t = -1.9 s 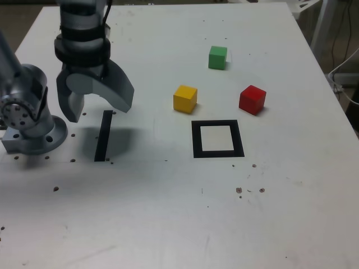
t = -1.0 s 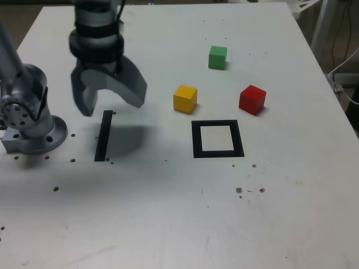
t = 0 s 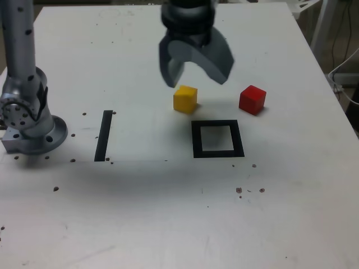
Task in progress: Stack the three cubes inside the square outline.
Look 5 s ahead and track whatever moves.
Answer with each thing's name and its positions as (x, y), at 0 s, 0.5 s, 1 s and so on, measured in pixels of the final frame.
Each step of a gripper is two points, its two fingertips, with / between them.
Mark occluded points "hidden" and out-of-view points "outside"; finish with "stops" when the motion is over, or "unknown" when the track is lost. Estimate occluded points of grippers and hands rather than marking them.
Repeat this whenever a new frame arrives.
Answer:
red cube: (252, 100) (252, 100) (252, 100) (252, 100) (252, 100) (252, 100) (249, 100) (229, 98) (214, 116) (213, 125) (214, 128)
gripper: (225, 94)/(179, 81) (260, 98)/(215, 81) (273, 108)/(231, 89) (278, 114)/(238, 96) (264, 115)/(242, 104) (253, 110)/(242, 104) (253, 109)/(242, 104) (235, 107)/(222, 104) (220, 126)/(205, 124) (220, 134)/(206, 134) (249, 136)/(204, 134)

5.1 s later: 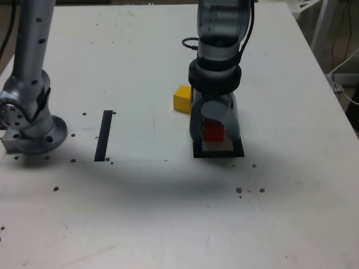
yellow cube: (185, 99) (185, 99) (185, 99) (185, 99) (185, 99) (186, 99) (188, 93) (192, 86) (198, 94) (205, 101) (211, 109)
gripper: (249, 137)/(202, 135) (235, 109)/(188, 110) (213, 85)/(166, 79) (212, 100)/(170, 87) (200, 111)/(177, 103) (191, 109)/(179, 105) (190, 107)/(178, 103) (200, 94)/(186, 91) (204, 101)/(190, 98) (212, 112)/(198, 110) (218, 118)/(203, 115)

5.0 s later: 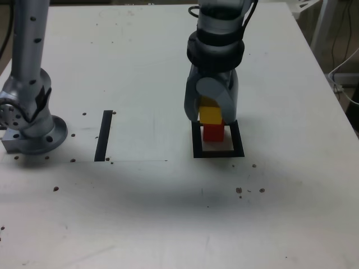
green cube: hidden hidden hidden (218, 58) (218, 58) (218, 58) (218, 58) (217, 58) (214, 58) (209, 59) (205, 60)
gripper: (218, 118)/(203, 115) (242, 124)/(202, 117) (247, 113)/(198, 105) (225, 58)/(178, 54) (234, 52)/(193, 42) (241, 58)/(204, 48) (225, 64)/(209, 60) (219, 64)/(209, 61) (219, 65)/(209, 61) (221, 51)/(208, 48) (213, 69)/(198, 66)

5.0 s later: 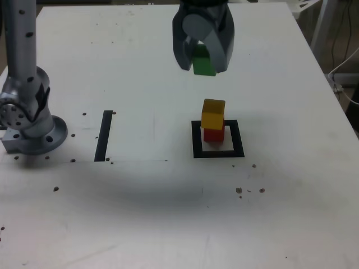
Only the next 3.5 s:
green cube: (205, 60) (202, 82) (211, 94) stops
gripper: (213, 69)/(198, 66) (211, 92)/(195, 89) (219, 103)/(203, 100) (219, 103)/(203, 100) (243, 109)/(203, 101) (250, 107)/(198, 97) (179, 72)/(127, 68) (145, 110)/(96, 106)

